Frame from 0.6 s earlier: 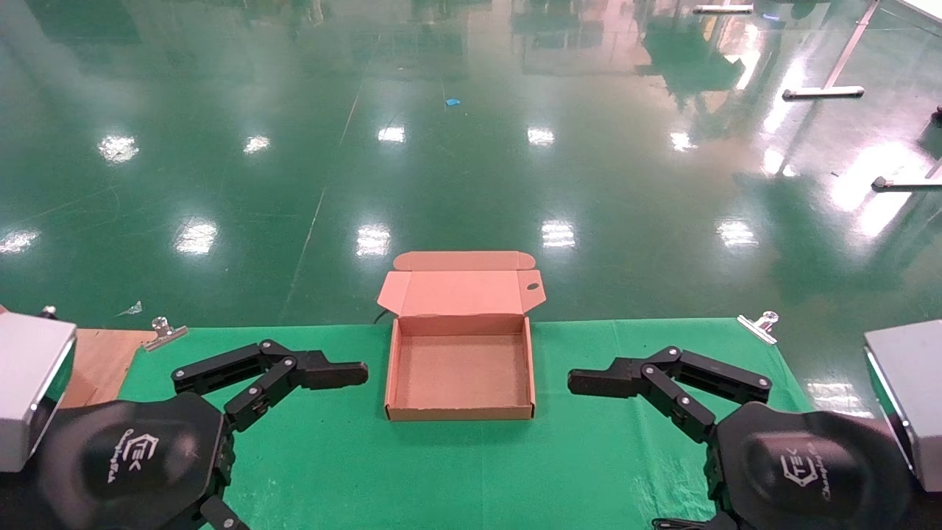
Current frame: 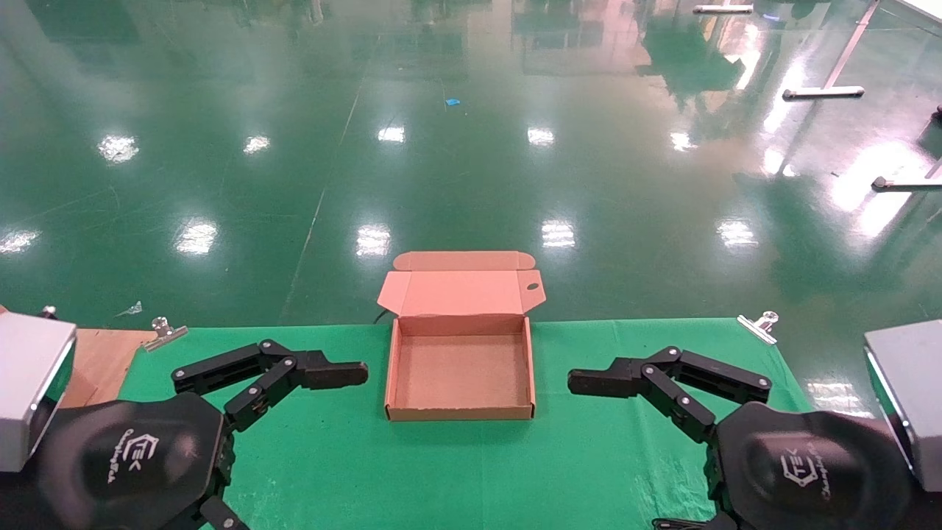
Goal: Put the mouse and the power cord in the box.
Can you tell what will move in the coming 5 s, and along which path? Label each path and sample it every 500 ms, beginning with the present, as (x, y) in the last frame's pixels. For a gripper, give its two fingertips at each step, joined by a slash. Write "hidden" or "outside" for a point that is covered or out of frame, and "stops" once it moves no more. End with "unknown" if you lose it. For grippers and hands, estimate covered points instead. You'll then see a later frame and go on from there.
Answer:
black wired mouse: (706, 527) (706, 527) (706, 527) (706, 527) (706, 527) (706, 527) (706, 528) (726, 513) (697, 436) (552, 299) (545, 305)
black bundled power cord: hidden hidden hidden hidden hidden hidden hidden hidden (315, 450) (395, 297) (424, 283)
robot's left gripper: (358, 517)/(359, 384) outside/(362, 443) outside/(295, 495) outside/(281, 527) outside outside outside outside (324, 454)/(325, 444) (394, 326)/(395, 317) (433, 296)/(435, 288)
robot's right gripper: outside/(586, 426) outside/(604, 494) outside/(673, 483) outside/(680, 493) outside/(680, 504) outside/(679, 512) outside/(681, 527) outside/(681, 525) (642, 421)/(640, 415) (559, 305)/(557, 299) (522, 263)/(521, 257)

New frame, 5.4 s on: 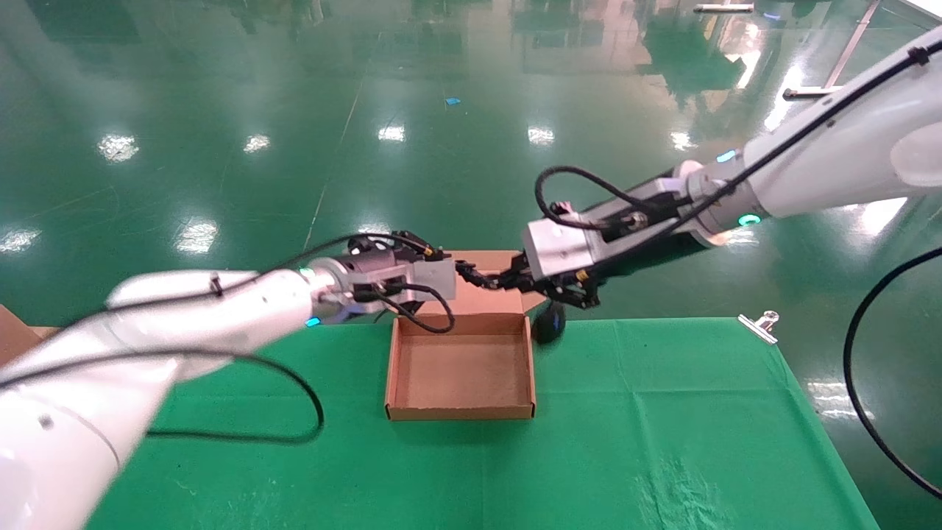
black wired mouse: (540, 311) (555, 316) (541, 320) (507, 324) (479, 333) (473, 359) stops
black bundled power cord: (447, 272) (454, 304) (466, 329) (482, 349) (495, 365) stops
robot's left gripper: (451, 282)/(451, 274) (475, 319)/(475, 311) (476, 324)/(476, 308) (440, 310)/(434, 274) (382, 302)/(373, 247) (380, 304)/(371, 245) (393, 310)/(379, 250) (410, 326)/(389, 261) (408, 355)/(386, 279) (386, 426)/(372, 325) outside/(358, 393)
robot's right gripper: (522, 293)/(520, 287) (534, 322)/(532, 316) (530, 326)/(528, 320) (487, 302)/(485, 296) (443, 334)/(441, 329) (442, 355)/(439, 346) (443, 377)/(438, 347) (443, 416)/(447, 357) (466, 438)/(481, 361) (524, 482)/(535, 381) outside/(590, 429)

